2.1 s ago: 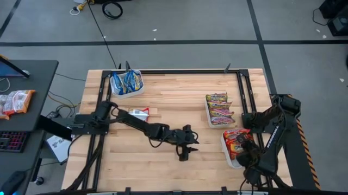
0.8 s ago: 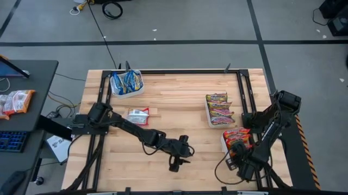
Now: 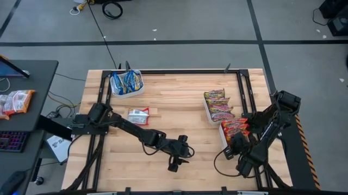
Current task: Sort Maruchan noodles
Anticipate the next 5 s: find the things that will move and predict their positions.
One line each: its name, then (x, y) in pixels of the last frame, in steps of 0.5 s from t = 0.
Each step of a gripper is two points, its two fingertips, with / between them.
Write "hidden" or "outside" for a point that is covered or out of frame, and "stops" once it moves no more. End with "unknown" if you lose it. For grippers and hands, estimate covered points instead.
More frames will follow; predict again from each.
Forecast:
red and white noodle packet: (138, 116) (138, 116) (138, 116) (138, 116) (138, 116) (142, 116) (151, 121) (164, 128) (171, 128) (174, 131) (176, 132)
robot's left gripper: (191, 157)/(189, 163) (173, 148)/(172, 155) (147, 121)/(149, 127) (143, 125)/(145, 132) (130, 120)/(133, 128) (131, 116)/(134, 125) (142, 119)/(142, 121) (157, 123)/(157, 123) (162, 129)/(162, 129) (169, 130)/(169, 130) (175, 132)/(175, 132)
robot's right gripper: (232, 145)/(235, 143) (238, 144)/(242, 142) (219, 166)/(220, 162) (213, 165)/(214, 160) (212, 165)/(212, 159) (213, 170)/(214, 165) (213, 169)/(212, 165) (204, 157)/(204, 154) (185, 150)/(185, 140) (174, 139)/(173, 129) (177, 135)/(177, 128)

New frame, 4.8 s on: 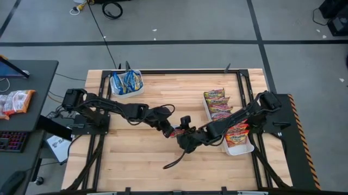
red and white noodle packet: (175, 132) (176, 132) (181, 141) (193, 158) (210, 161) (231, 157) (239, 147) (239, 146) (238, 160) (238, 178) (238, 178)
white tray of red noodle packets: (237, 137) (237, 137) (237, 137) (237, 137) (237, 137) (237, 137) (237, 137) (236, 138) (235, 151) (235, 167) (235, 166)
robot's left gripper: (174, 130)/(174, 130) (176, 131)/(177, 131) (178, 123)/(178, 128) (175, 133)/(176, 139) (171, 141)/(172, 149) (171, 142)/(172, 150) (173, 134)/(174, 141) (177, 129)/(178, 136) (178, 127)/(179, 134) stops
robot's right gripper: (177, 136)/(176, 128) (178, 134)/(177, 131) (182, 142)/(182, 142) (197, 159)/(197, 159) (214, 160)/(213, 160) (229, 155)/(229, 155) (242, 143)/(242, 143) (235, 146)/(235, 145) (238, 159)/(238, 159) (235, 180)/(235, 180) (237, 179)/(235, 174)

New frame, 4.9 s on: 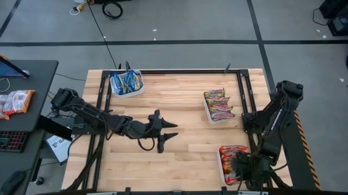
robot's left gripper: (178, 126)/(179, 133) (177, 124)/(178, 131) (176, 121)/(177, 128) (178, 118)/(179, 125) (173, 118)/(173, 125) (157, 105)/(158, 112) (153, 106)/(154, 112) (144, 104)/(144, 111) (138, 106)/(138, 112) (133, 106)/(133, 112) (134, 110)/(134, 115)
robot's right gripper: (238, 181)/(237, 178) (224, 163)/(223, 159) (210, 143)/(210, 142) (211, 123)/(211, 122) (215, 117)/(215, 117) (222, 116)/(222, 115) (224, 100)/(224, 100) (238, 97)/(238, 97) (230, 102)/(230, 102) (225, 105)/(225, 105) (219, 109)/(219, 109)

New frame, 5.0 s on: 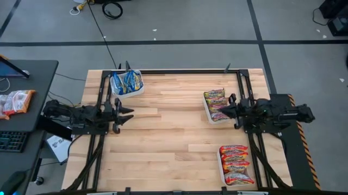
robot's left gripper: (134, 110)/(134, 115) (131, 114)/(131, 114) (135, 106)/(135, 107) (134, 103)/(134, 103) (135, 110)/(135, 110) (136, 107)/(136, 107) stops

